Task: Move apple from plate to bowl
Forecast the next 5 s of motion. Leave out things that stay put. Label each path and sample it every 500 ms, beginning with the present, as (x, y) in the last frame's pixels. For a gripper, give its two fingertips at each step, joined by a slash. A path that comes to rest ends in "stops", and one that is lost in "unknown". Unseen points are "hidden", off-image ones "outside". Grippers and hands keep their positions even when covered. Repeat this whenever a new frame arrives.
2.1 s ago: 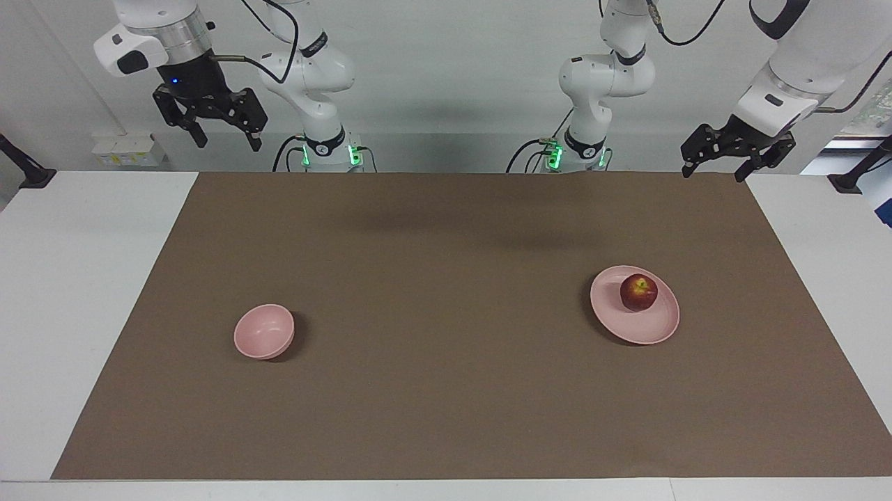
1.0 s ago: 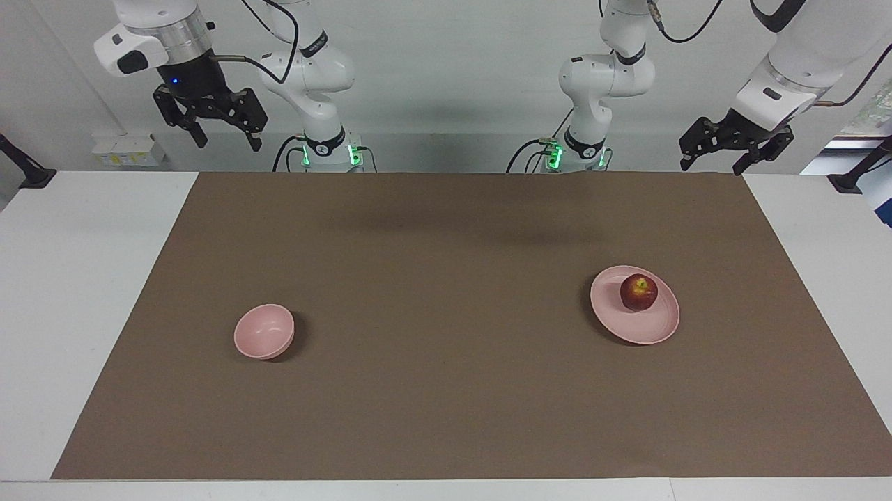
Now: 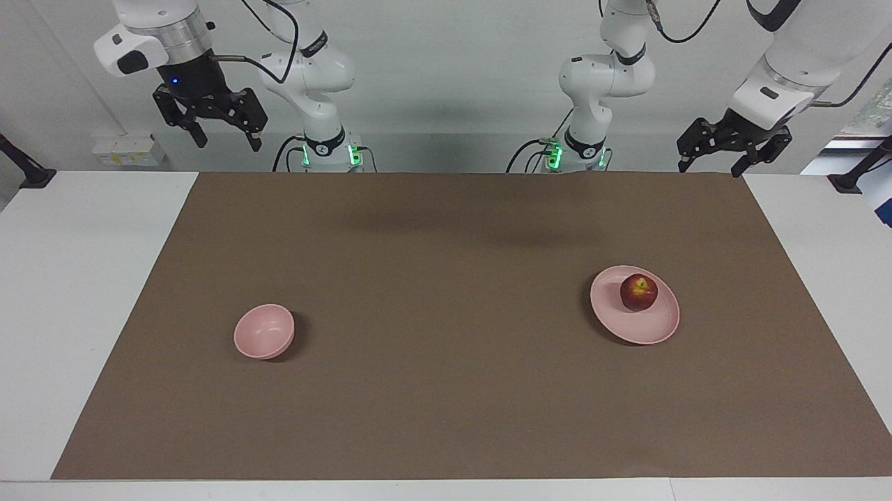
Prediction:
red apple: (638, 292) (638, 292) (638, 292) (638, 292) (638, 292) (638, 292) (639, 293) (645, 295) (656, 293) (641, 296) (622, 296)
robot's left gripper: (684, 169)/(733, 173) (677, 209)/(725, 212) (652, 252)/(697, 254) (636, 271)/(677, 273) (631, 275)/(672, 277) (622, 284)/(662, 285) (618, 296)/(656, 298) (628, 299)/(661, 301) (639, 294)/(673, 296) (621, 296)/(658, 301) (605, 296)/(638, 300)
robot's right gripper: (205, 143)/(256, 147) (205, 143)/(256, 147) (205, 143)/(256, 146) (205, 143)/(256, 146) (205, 143)/(256, 146) (205, 143)/(256, 146) (205, 143)/(256, 146) (205, 143)/(256, 146) (206, 143)/(256, 146) (213, 145)/(263, 146) (249, 153)/(295, 151)

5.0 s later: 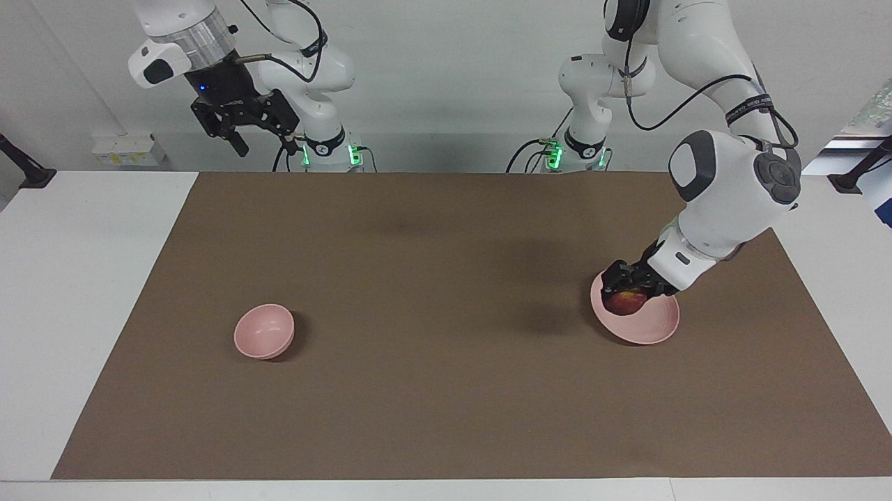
red apple: (623, 296) (583, 266) (524, 236) (479, 204) (444, 189) (422, 172) (405, 158) (400, 152) stops
robot's left gripper: (605, 297)/(638, 300) (569, 271)/(595, 271) (514, 245)/(534, 236) (469, 211)/(485, 197) (433, 198)/(447, 179) (409, 180)/(425, 162) (394, 170)/(411, 152) (387, 162)/(405, 145) (386, 160)/(404, 143) (386, 159)/(404, 142) (393, 171)/(415, 152)
robot's right gripper: (248, 153)/(294, 151) (302, 172)/(345, 163) (339, 192)/(375, 178) (373, 194)/(403, 170) (391, 173)/(415, 139) (390, 181)/(407, 144) (397, 180)/(409, 144) (398, 178)/(408, 143) (404, 173)/(413, 143) stops

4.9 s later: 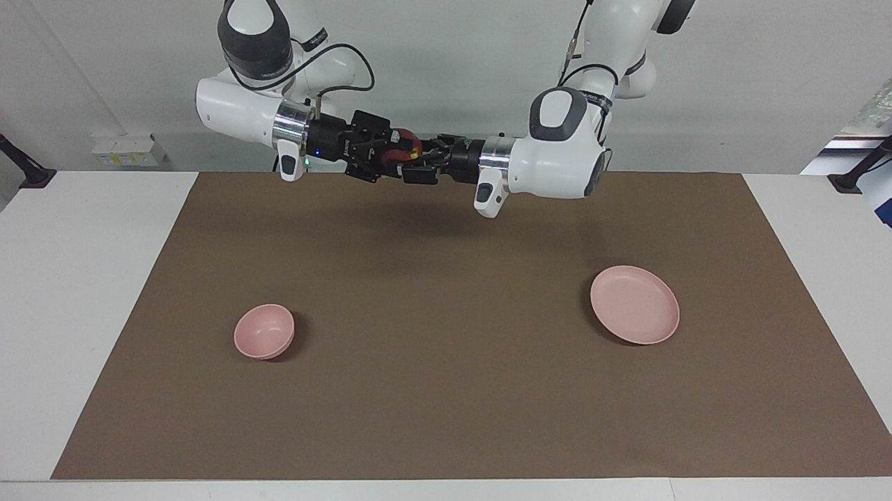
red apple: (400, 150) (390, 162) (350, 211) (288, 256) (252, 290) (254, 309) (256, 327) (265, 330) stops
robot's left gripper: (389, 165)/(411, 146) (421, 210)/(444, 193) (477, 252)/(503, 234) (552, 283)/(584, 272) (611, 291)/(652, 290) (645, 249)/(691, 249) (668, 198)/(719, 201) (679, 195)/(730, 196) stops
robot's right gripper: (405, 173)/(413, 147) (397, 181)/(407, 157) (348, 229)/(371, 215) (276, 270)/(308, 265) (235, 304)/(272, 301) (231, 333)/(269, 331) (237, 337)/(274, 336) (234, 336)/(278, 335) (222, 337)/(267, 337) (204, 306)/(251, 311) (201, 219)/(249, 227)

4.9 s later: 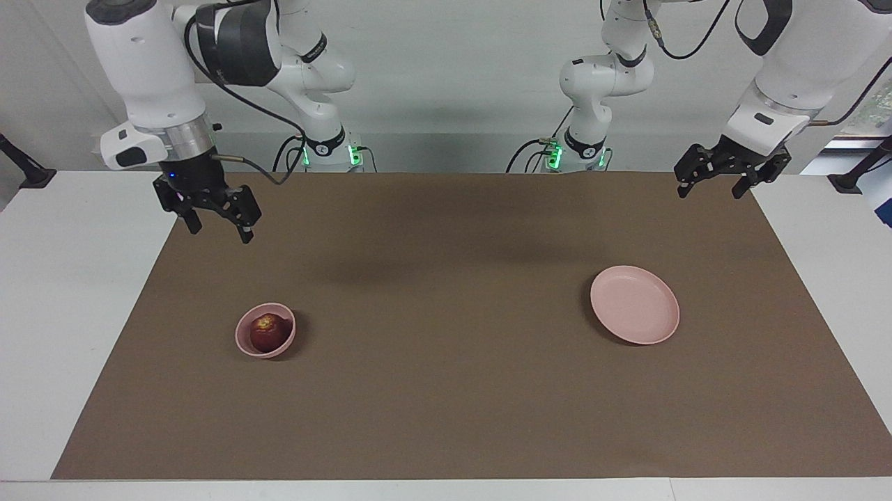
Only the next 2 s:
robot's left gripper: (684, 194)/(735, 194) (694, 191)/(743, 189) (687, 178)/(734, 178) (690, 169)/(738, 171) (693, 174)/(741, 175)
robot's right gripper: (199, 231)/(247, 240) (201, 170)/(249, 177) (205, 172)/(252, 179) (214, 169)/(262, 176) (216, 168)/(265, 172)

